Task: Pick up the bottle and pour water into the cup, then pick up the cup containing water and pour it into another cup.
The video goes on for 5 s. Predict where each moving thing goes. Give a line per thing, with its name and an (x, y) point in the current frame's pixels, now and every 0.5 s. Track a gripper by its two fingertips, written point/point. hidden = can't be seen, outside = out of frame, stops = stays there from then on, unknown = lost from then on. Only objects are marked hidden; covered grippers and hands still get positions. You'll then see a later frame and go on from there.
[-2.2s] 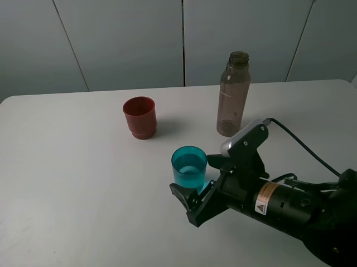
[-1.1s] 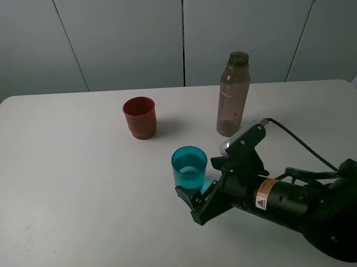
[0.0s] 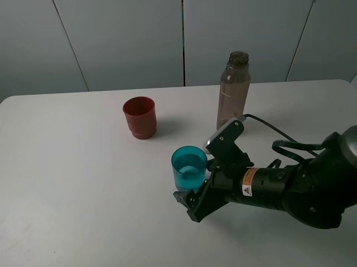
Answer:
translucent teal cup: (189, 170) (189, 170) (190, 168) (192, 167) (193, 166) (191, 155) (174, 114) (163, 89) (161, 83) (163, 86) (166, 81)
black robot gripper: (174, 194)/(204, 164) (173, 191)/(203, 161) (174, 185)/(202, 158) (174, 180)/(201, 155) (175, 174)/(200, 152) (173, 163)/(198, 142) (155, 121)/(178, 99) (141, 98)/(167, 77) (139, 96)/(164, 73) (145, 100)/(164, 76) (150, 97)/(167, 70)

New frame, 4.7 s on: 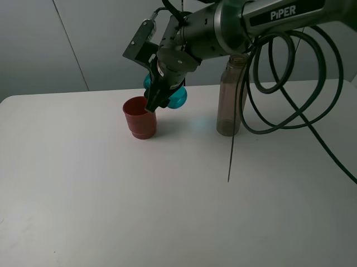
translucent teal cup: (165, 88) (167, 74) (166, 66) (164, 63) (165, 58) (165, 57) (165, 57) (161, 62) (156, 69) (157, 74) (158, 73)
black robot gripper: (148, 104)/(166, 78) (151, 92)/(167, 63) (152, 85)/(166, 54) (153, 84)/(164, 50) (156, 81)/(162, 45) (159, 80)/(162, 43) (160, 80)/(162, 43) (158, 85)/(156, 49) (156, 92)/(149, 57) (160, 97)/(148, 63) (162, 97)/(147, 63)

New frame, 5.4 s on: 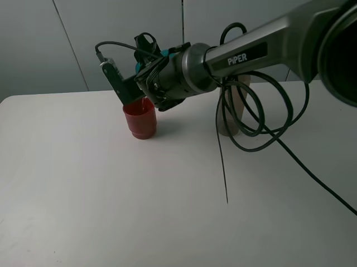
translucent teal cup: (158, 72) (157, 67) (156, 86) (196, 131) (207, 150) (208, 156) stops
black robot gripper: (163, 96)/(147, 63) (151, 91)/(154, 51) (136, 101)/(162, 74) (177, 140)/(203, 117) (188, 158)/(214, 137) (186, 161)/(216, 136) (187, 138)/(224, 108) (218, 136)/(262, 113) outside outside outside

